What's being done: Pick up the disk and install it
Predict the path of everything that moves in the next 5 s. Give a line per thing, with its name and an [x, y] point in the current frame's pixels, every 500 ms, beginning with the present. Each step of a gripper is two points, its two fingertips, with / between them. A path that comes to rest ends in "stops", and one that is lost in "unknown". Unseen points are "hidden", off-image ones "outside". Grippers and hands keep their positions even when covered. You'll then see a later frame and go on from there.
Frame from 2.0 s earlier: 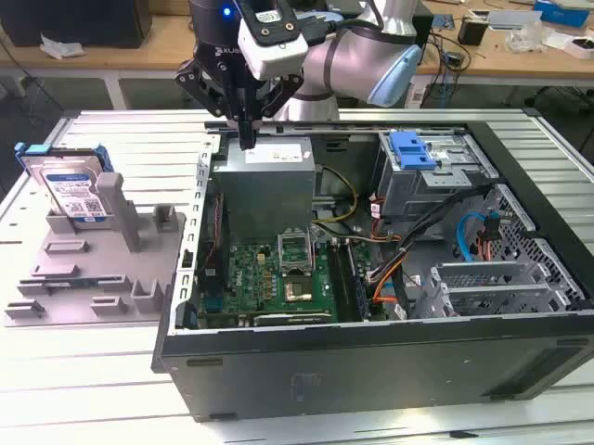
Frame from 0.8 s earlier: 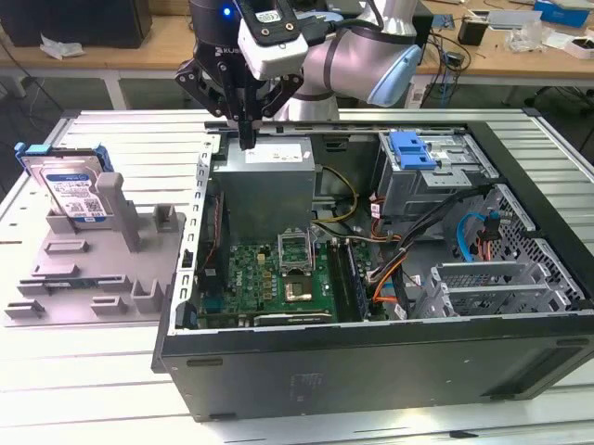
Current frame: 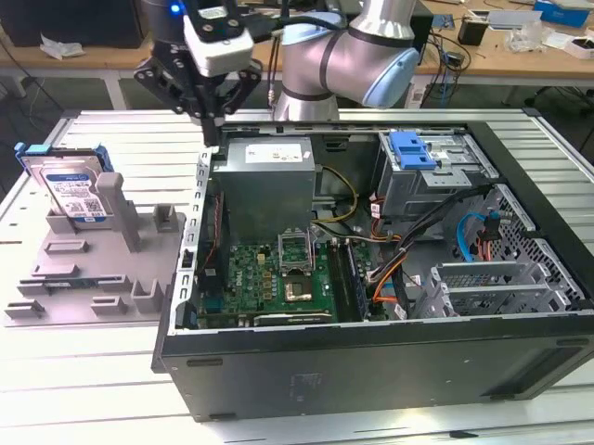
gripper: [211, 142]/[211, 142] [195, 139]/[195, 139] [177, 134]/[176, 134] [158, 130]/[158, 130] [139, 127]/[139, 127] [117, 126]/[116, 126] [97, 124]/[96, 124] [78, 122]/[77, 122] [59, 120]/[59, 120] [45, 117]/[44, 117] [39, 116]/[39, 116]

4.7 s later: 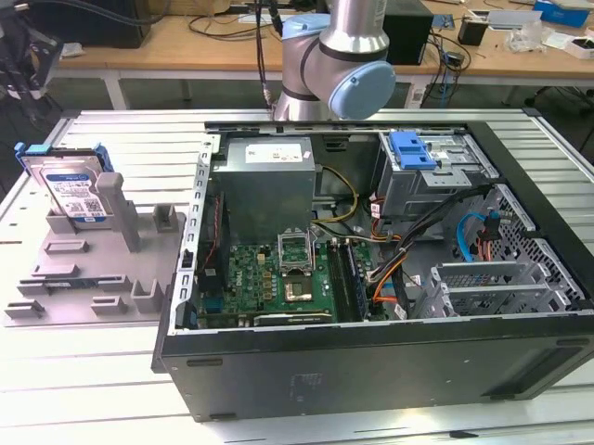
gripper: [40, 117]/[39, 117] [39, 116]/[39, 116] [39, 116]/[39, 116] [39, 117]/[39, 117] [39, 117]/[38, 117] [38, 116]/[38, 116] [38, 116]/[37, 116] [37, 116]/[36, 116] [36, 116]/[35, 117] [41, 115]/[27, 119] [46, 112]/[19, 121]

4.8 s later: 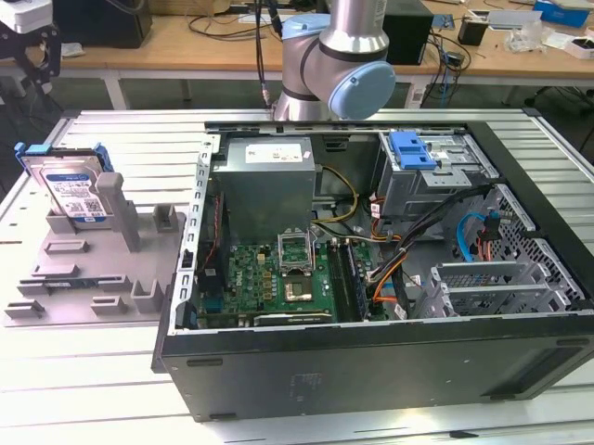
gripper: [47, 112]/[19, 120] [45, 112]/[18, 121] [46, 110]/[15, 123] [44, 110]/[15, 124] [40, 110]/[16, 126] [39, 111]/[17, 128] [37, 112]/[19, 129] [35, 113]/[19, 130] [34, 113]/[20, 130] [35, 114]/[22, 131] [38, 117]/[25, 134]

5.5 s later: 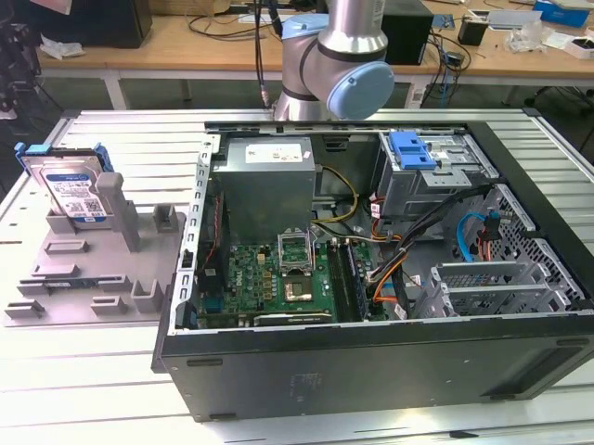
gripper: [37, 119]/[23, 136] [36, 119]/[23, 136] [37, 120]/[24, 137] [37, 123]/[25, 139] [39, 127]/[26, 143] [40, 131]/[28, 148] [42, 134]/[30, 151] [44, 138]/[32, 154] [45, 141]/[34, 158] [47, 144]/[36, 161] [48, 147]/[37, 164]

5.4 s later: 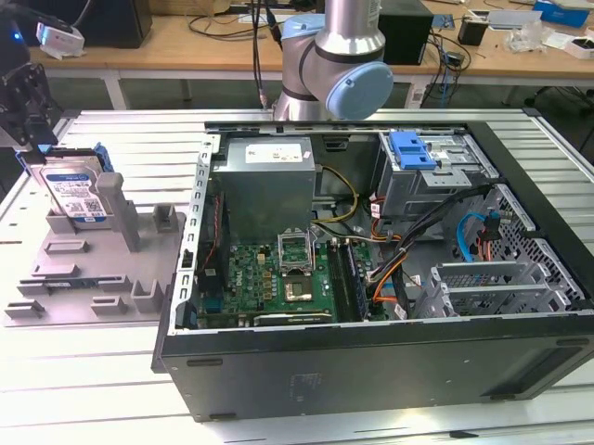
gripper: [49, 148]/[38, 165] [49, 150]/[39, 167] [50, 152]/[40, 169] [51, 153]/[40, 170] [52, 155]/[42, 173] [53, 157]/[43, 175] [53, 160]/[44, 175] [54, 163]/[46, 176] stops

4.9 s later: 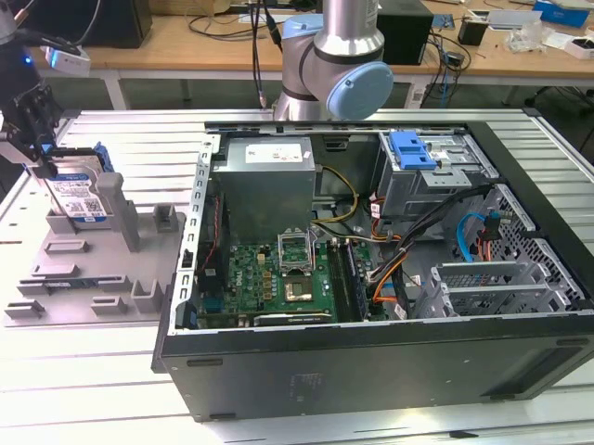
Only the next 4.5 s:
hard disk in blue caddy: [72, 186] [73, 186] [73, 185] [73, 185] [72, 183] [71, 180] [70, 177] [69, 174] [65, 168] [62, 162]
gripper: [55, 166]/[48, 179] [55, 166]/[48, 180] [55, 167]/[48, 179] [55, 168]/[48, 179] [55, 167]/[48, 179] [53, 164]/[46, 176] [51, 161]/[44, 172] [48, 155]/[41, 167] [45, 150]/[38, 161] [42, 144]/[34, 155]

